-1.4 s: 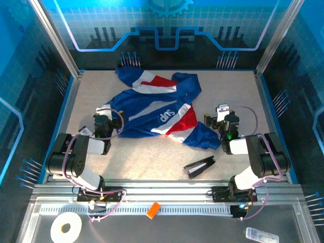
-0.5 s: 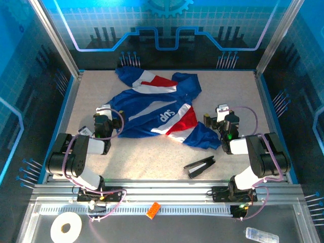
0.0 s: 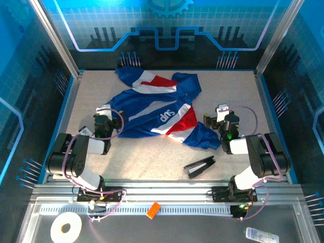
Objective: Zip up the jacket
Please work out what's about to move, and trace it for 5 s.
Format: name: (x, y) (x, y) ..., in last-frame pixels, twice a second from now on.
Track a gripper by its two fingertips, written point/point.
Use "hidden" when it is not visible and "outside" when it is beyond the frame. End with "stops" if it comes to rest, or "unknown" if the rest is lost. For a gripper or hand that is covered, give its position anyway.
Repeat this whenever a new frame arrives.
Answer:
robot's left gripper: (102, 113)/(120, 112) (102, 113)/(119, 111) (103, 103)/(118, 102) (120, 107)/(128, 105) (126, 113)/(132, 110) (129, 126)/(136, 123) (155, 139)/(162, 137) (156, 133)/(165, 132) (146, 140)/(154, 138) (143, 141)/(151, 139) (161, 144)/(167, 145)
robot's right gripper: (207, 114)/(224, 111) (208, 114)/(224, 111) (205, 106)/(223, 102) (164, 118)/(174, 114) (160, 128)/(167, 126) (171, 119)/(178, 117) (176, 110)/(183, 109) (182, 108)/(191, 107) (180, 128)/(186, 127) stops

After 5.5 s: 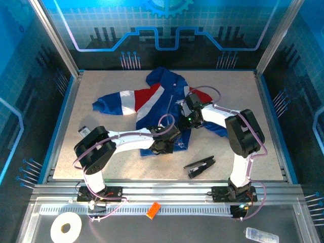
robot's left gripper: (166, 149)/(166, 149) (153, 138)/(153, 138) (129, 135)/(129, 135) (137, 148)/(137, 148) (147, 149)/(147, 149) (152, 151)/(152, 151) (154, 150)/(154, 150) (155, 149)/(155, 149) (150, 148)/(150, 148) (146, 147)/(146, 147) (146, 149)/(146, 149)
robot's right gripper: (180, 127)/(186, 126) (183, 126)/(189, 125) (184, 126)/(190, 125) (182, 128)/(188, 126) (178, 142)/(184, 140) (176, 140)/(181, 138) (195, 122)/(195, 122) (193, 118)/(193, 118) (160, 144)/(166, 142) (171, 140)/(178, 138) (177, 152)/(182, 144)

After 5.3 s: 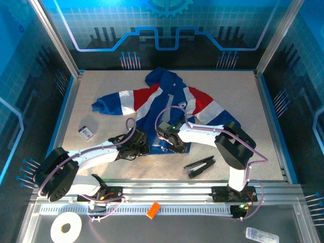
robot's left gripper: (147, 149)/(147, 149) (150, 148)/(150, 148) (151, 146)/(151, 146) (153, 144)/(153, 144) (158, 144)/(158, 144) (158, 145)/(158, 145) (157, 144)/(157, 144) (154, 145)/(155, 144) (149, 141)/(155, 141) (157, 143)/(161, 142) (160, 141)/(160, 141)
robot's right gripper: (182, 147)/(184, 144) (194, 140)/(194, 140) (207, 135)/(207, 135) (200, 137)/(207, 135) (164, 132)/(171, 132) (154, 135)/(160, 136) (157, 136)/(164, 136) (157, 137)/(157, 137) (158, 134)/(158, 134) stops

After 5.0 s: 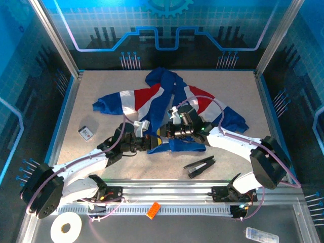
robot's left gripper: (161, 141)/(161, 141) (159, 142)/(160, 142) (158, 145)/(160, 144) (159, 143)/(160, 143) (158, 144)/(158, 144) (158, 148)/(158, 148) (156, 156)/(156, 156) (157, 156)/(157, 156) (161, 144)/(161, 144) (166, 146)/(166, 146) (168, 148)/(168, 148)
robot's right gripper: (158, 133)/(158, 133) (160, 134)/(160, 134) (159, 134)/(159, 134) (158, 133)/(158, 133) (158, 135)/(163, 136) (171, 146)/(178, 145) (173, 148)/(180, 147) (173, 150)/(175, 149) (172, 138)/(172, 138) (172, 150)/(175, 150) (173, 153)/(176, 152)

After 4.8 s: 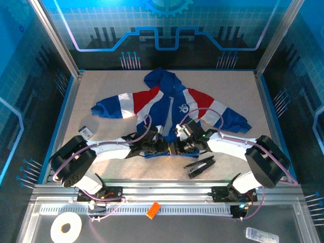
robot's left gripper: (168, 147)/(168, 147) (168, 148)/(168, 148) (161, 142)/(161, 142) (156, 143)/(156, 143) (161, 146)/(161, 146) (162, 148)/(162, 148) (162, 148)/(162, 148) (160, 143)/(160, 143) (156, 131)/(156, 131) (158, 130)/(158, 130) (160, 132)/(160, 132)
robot's right gripper: (171, 151)/(175, 151) (175, 154)/(175, 154) (171, 144)/(172, 144) (165, 143)/(165, 143) (165, 148)/(165, 148) (166, 149)/(168, 148) (166, 149)/(166, 149) (165, 146)/(166, 146) (164, 135)/(165, 135) (164, 132)/(164, 132) (165, 130)/(165, 130)

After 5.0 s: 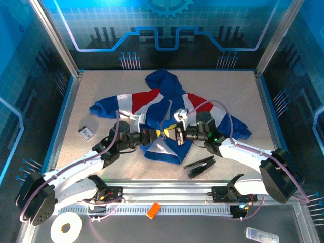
robot's left gripper: (160, 132)/(160, 132) (159, 133)/(159, 133) (156, 129)/(156, 129) (157, 126)/(157, 126) (157, 125)/(157, 125) (157, 126)/(157, 126) (158, 127)/(158, 127) (159, 127)/(159, 127) (159, 129)/(159, 129) (159, 133)/(159, 133) (162, 140)/(162, 140)

